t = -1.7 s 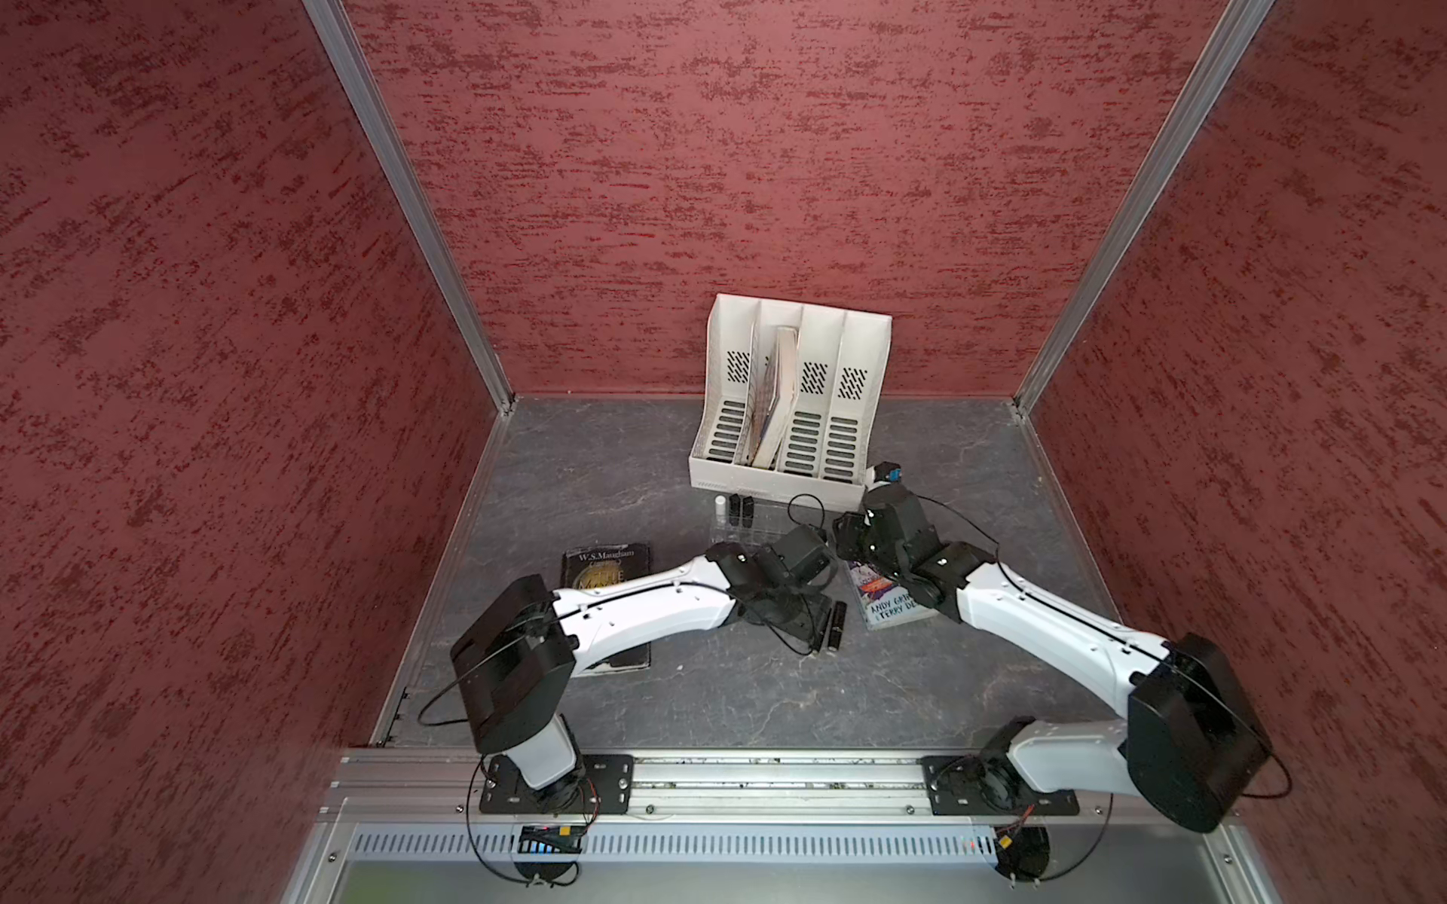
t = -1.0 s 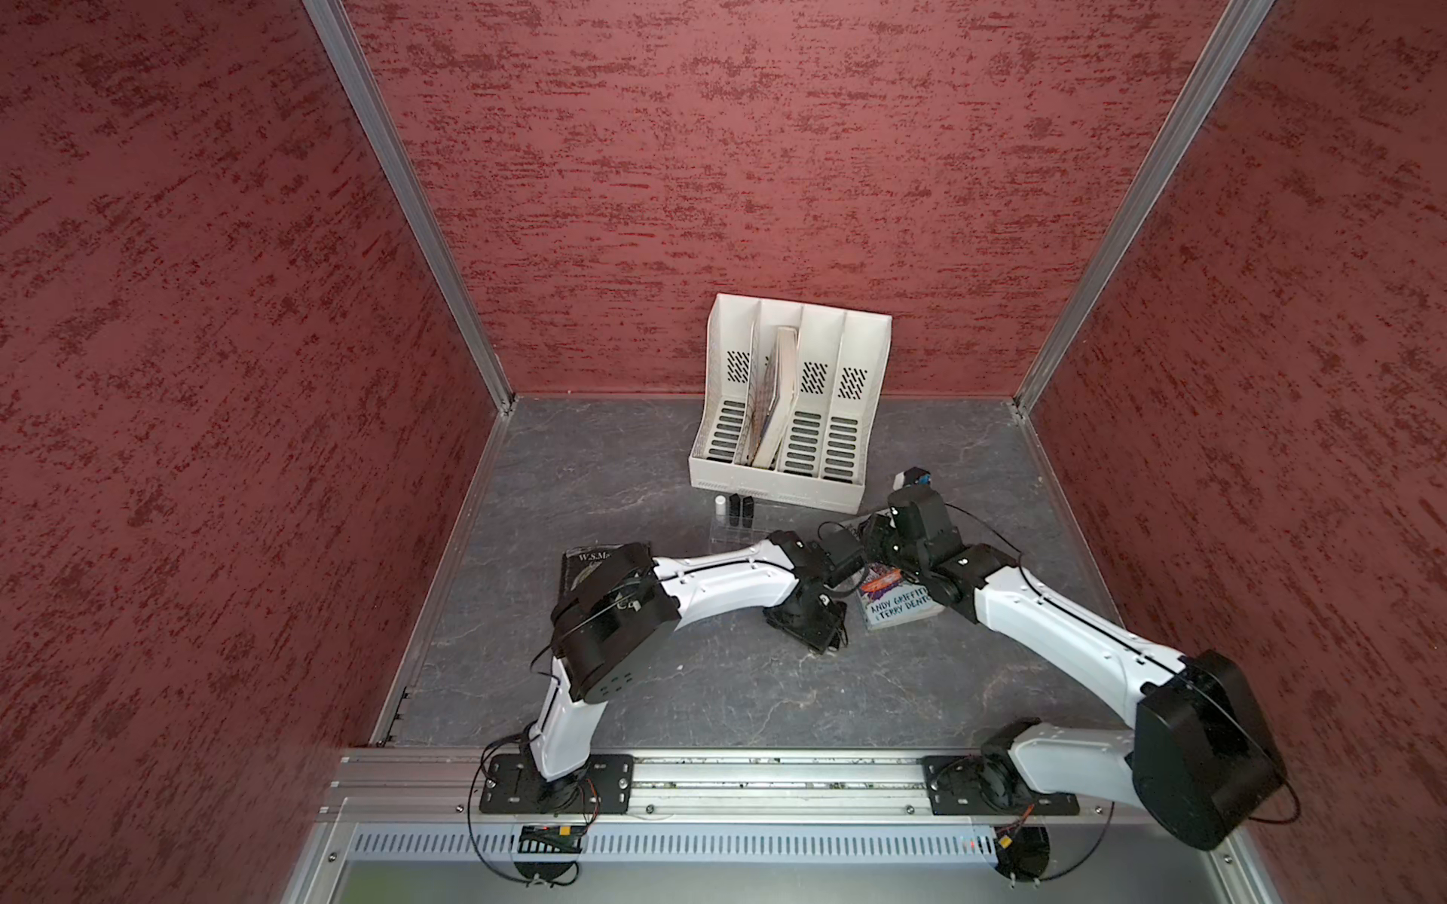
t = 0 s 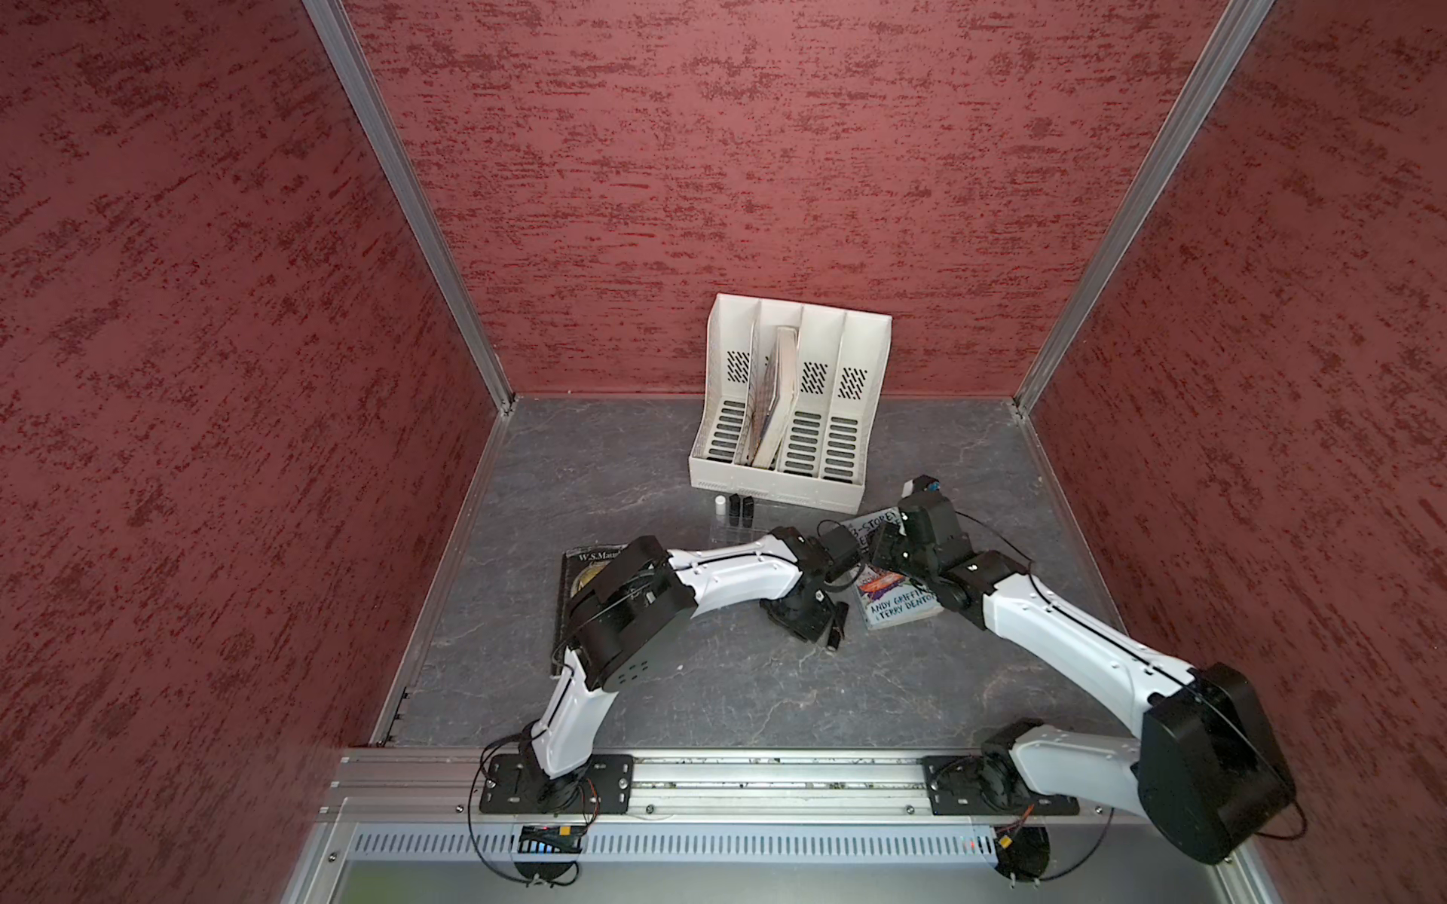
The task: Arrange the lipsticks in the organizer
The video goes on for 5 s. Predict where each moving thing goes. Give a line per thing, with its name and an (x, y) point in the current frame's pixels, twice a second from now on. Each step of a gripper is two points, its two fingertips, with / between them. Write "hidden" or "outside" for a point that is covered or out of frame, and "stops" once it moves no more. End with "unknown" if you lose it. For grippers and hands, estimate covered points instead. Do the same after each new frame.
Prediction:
black lipstick: hidden hidden hidden hidden hidden (803, 558) (792, 562) (782, 561) stops
robot's left gripper: (794, 626)/(806, 634) (761, 603)/(771, 607) (789, 577)/(798, 584) (794, 574)/(803, 581) (786, 572)/(796, 579) (785, 571)/(794, 578) (771, 556)/(802, 576) (763, 560)/(783, 572) (780, 583)/(792, 592) (782, 574)/(787, 578) (777, 569)/(784, 574)
robot's right gripper: (870, 536)/(888, 542) (843, 553)/(862, 561) (805, 543)/(822, 554) (804, 551)/(819, 558) (799, 547)/(816, 556) (795, 539)/(807, 548) (792, 539)/(800, 543) (773, 545)/(779, 545) (771, 529)/(774, 529) (766, 525)/(768, 525) (774, 523)/(786, 532)

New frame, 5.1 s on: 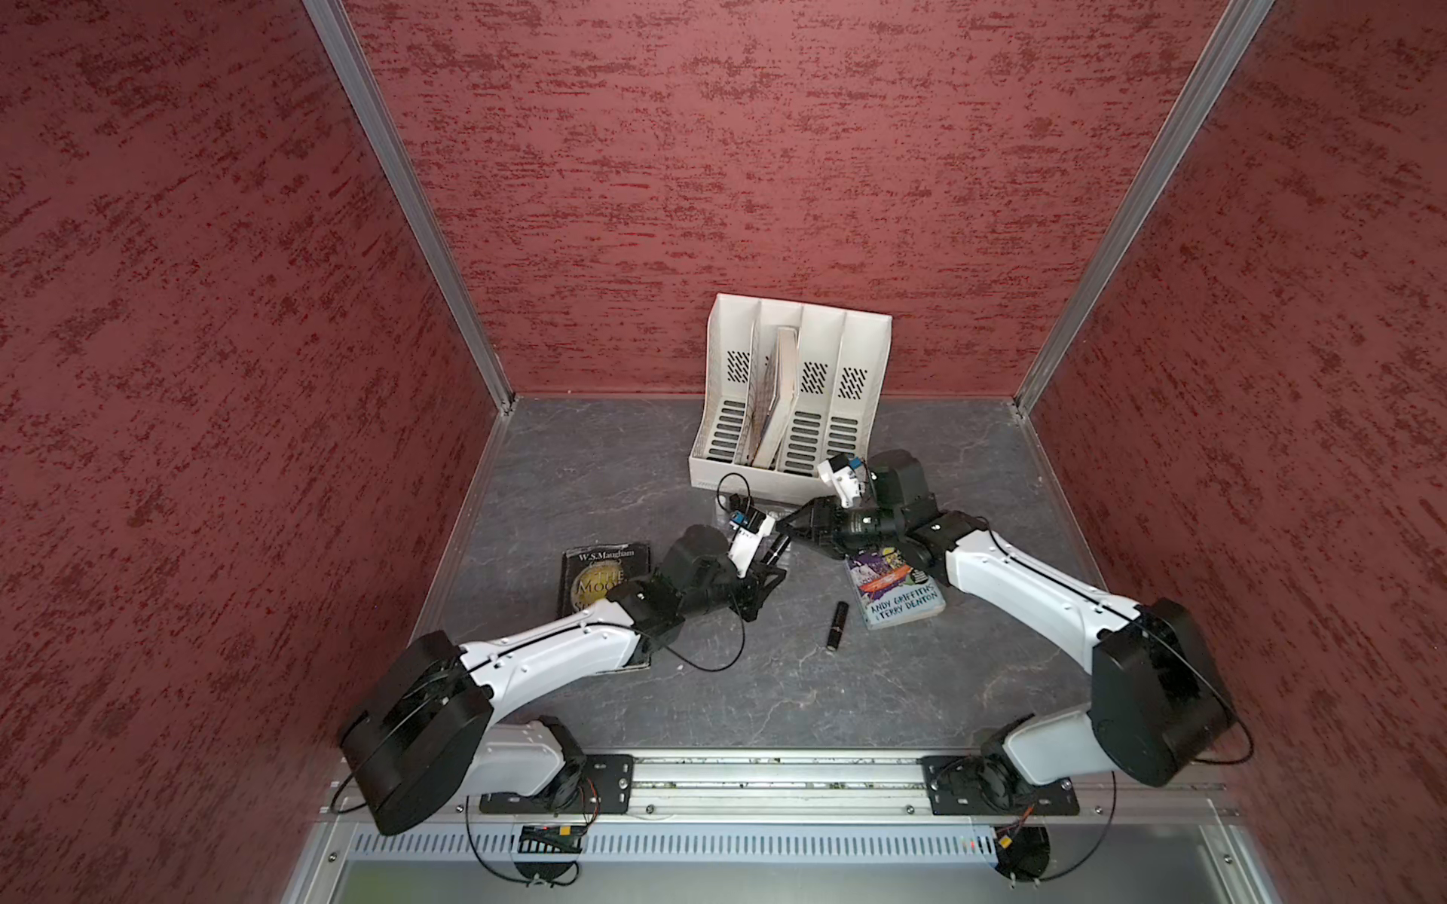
black lipstick: (775, 551) (783, 550) (785, 535) (776, 513) (765, 508) stops
robot's left gripper: (776, 568)/(784, 573) (778, 565)/(787, 571) (753, 547)/(784, 565) (674, 525)/(704, 519) (685, 533)/(712, 525) (690, 535)/(717, 529) (707, 542)/(736, 538) (763, 573)/(797, 583) (815, 603)/(845, 623) (817, 620)/(841, 638) (821, 630)/(840, 645)
robot's right gripper: (778, 526)/(791, 535) (787, 530)/(795, 537) (787, 519)/(793, 524) (767, 487)/(777, 484) (755, 488)/(765, 483) (756, 486)/(766, 482) (757, 500)/(770, 494) (798, 478)/(819, 474) (871, 521)/(893, 526) (884, 525)/(906, 532) (904, 519)/(926, 528)

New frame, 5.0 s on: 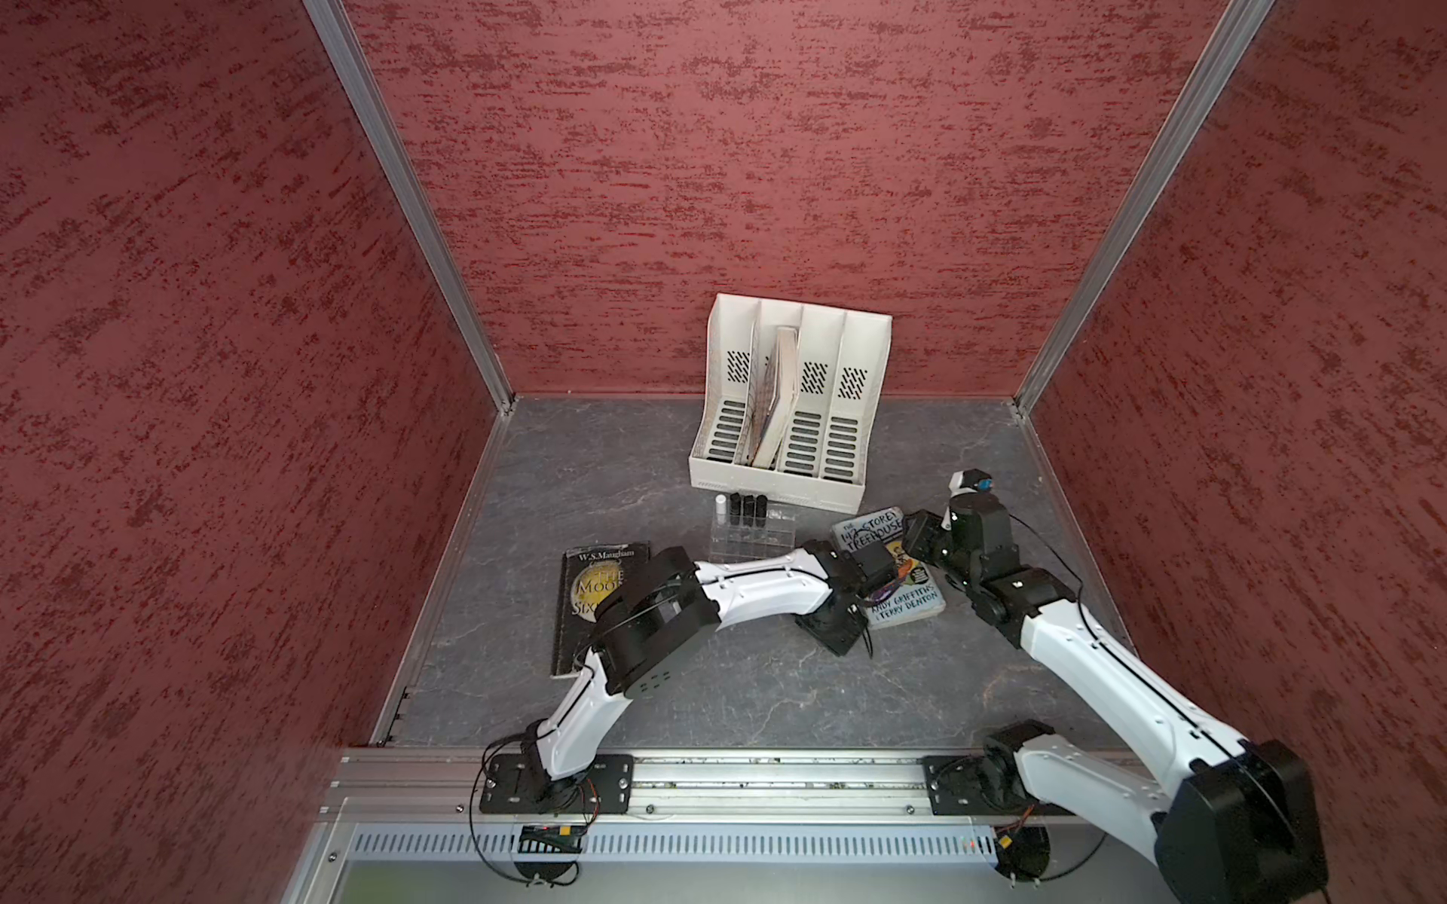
black lipstick: hidden hidden (803, 549) (807, 551) (809, 551) (809, 550) (808, 542) (797, 523) (773, 511) stops
robot's left gripper: (821, 630)/(840, 645) (800, 627)/(810, 633) (799, 565)/(808, 570) (809, 562)/(816, 567) (803, 562)/(811, 568) (805, 563)/(814, 569) (805, 562)/(814, 570) (712, 501)/(746, 507) (683, 530)/(712, 524) (694, 536)/(721, 531) (701, 536)/(727, 532)
robot's right gripper: (904, 519)/(926, 528) (902, 523)/(921, 532) (851, 532)/(867, 539) (827, 529)/(839, 534) (812, 531)/(832, 537) (810, 539)/(827, 546) (806, 538)/(815, 543) (798, 497)/(807, 497) (764, 489)/(774, 486) stops

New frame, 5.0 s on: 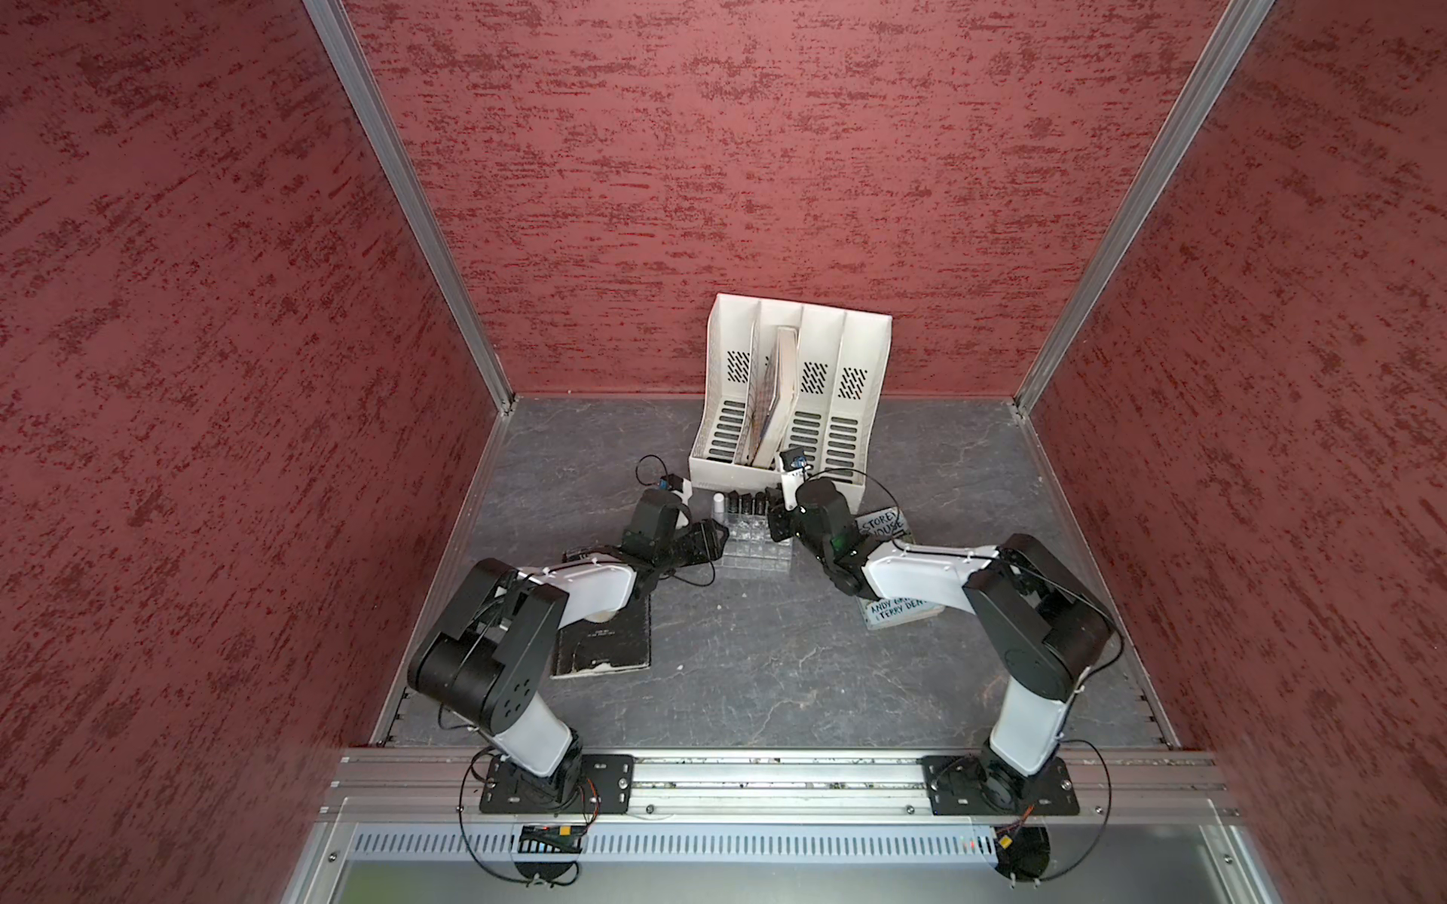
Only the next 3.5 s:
robot's left gripper: (701, 537)/(727, 532) (702, 538)/(728, 533) (680, 516)/(710, 512) (589, 496)/(633, 487) (528, 532)/(573, 516) (556, 514)/(609, 506) (555, 513)/(607, 504) unknown
robot's right gripper: (771, 489)/(781, 486) (768, 494)/(783, 489) (796, 467)/(818, 464) (904, 465)/(957, 475) (940, 501)/(997, 512) (927, 511)/(982, 517) (929, 503)/(984, 510) unknown

